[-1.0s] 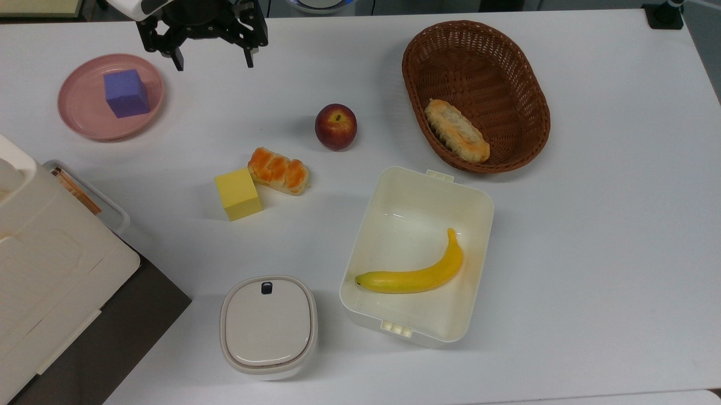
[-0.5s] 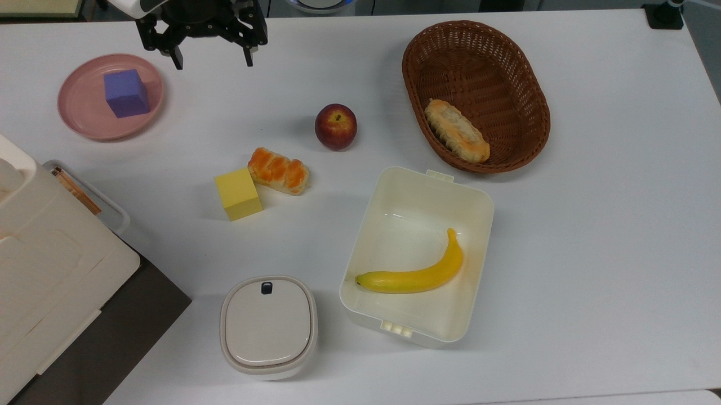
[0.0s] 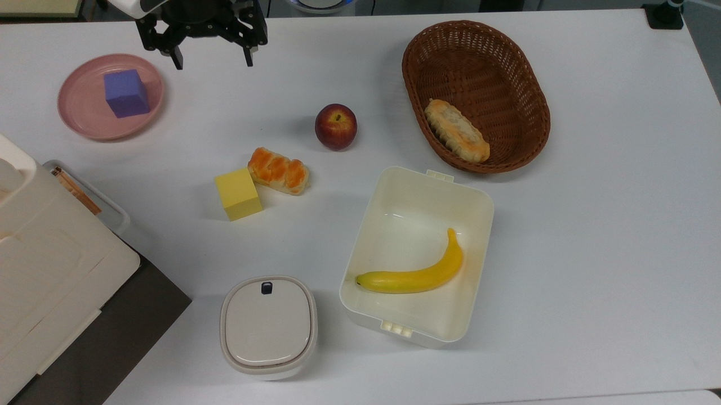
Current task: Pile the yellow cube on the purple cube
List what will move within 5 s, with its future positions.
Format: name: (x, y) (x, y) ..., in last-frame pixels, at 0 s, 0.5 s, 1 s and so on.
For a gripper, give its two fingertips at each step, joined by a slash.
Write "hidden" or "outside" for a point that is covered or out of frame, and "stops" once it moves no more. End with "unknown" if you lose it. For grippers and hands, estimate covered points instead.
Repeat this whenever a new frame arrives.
yellow cube: (239, 194) (239, 194) (239, 194) (239, 194) (239, 194) (239, 194) (239, 194) (240, 194) (205, 155) (147, 99) (114, 76)
gripper: (182, 64)/(246, 61) (181, 63)/(245, 61) (180, 63)/(244, 61) (180, 63)/(244, 61) (180, 65)/(244, 62) (189, 135)/(248, 131) (201, 177)/(254, 169) (208, 196)/(257, 186) (202, 176)/(234, 172) (126, 94)/(159, 93) (98, 76)/(128, 75)

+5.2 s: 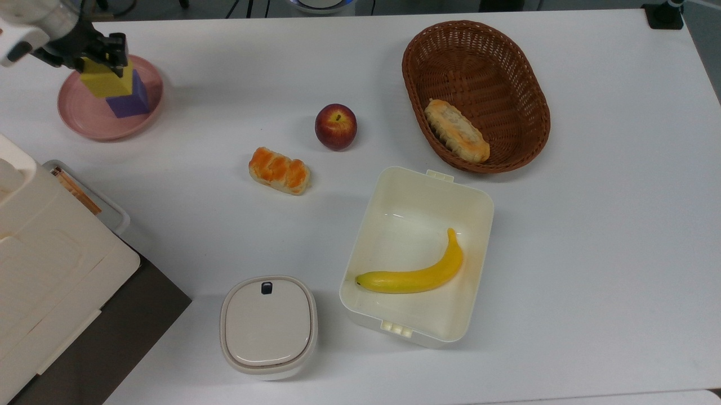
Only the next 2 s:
gripper: (89, 73)/(119, 73) (96, 61)/(125, 60) (99, 74)/(128, 73) (75, 71)/(127, 70) (80, 59)/(146, 54)

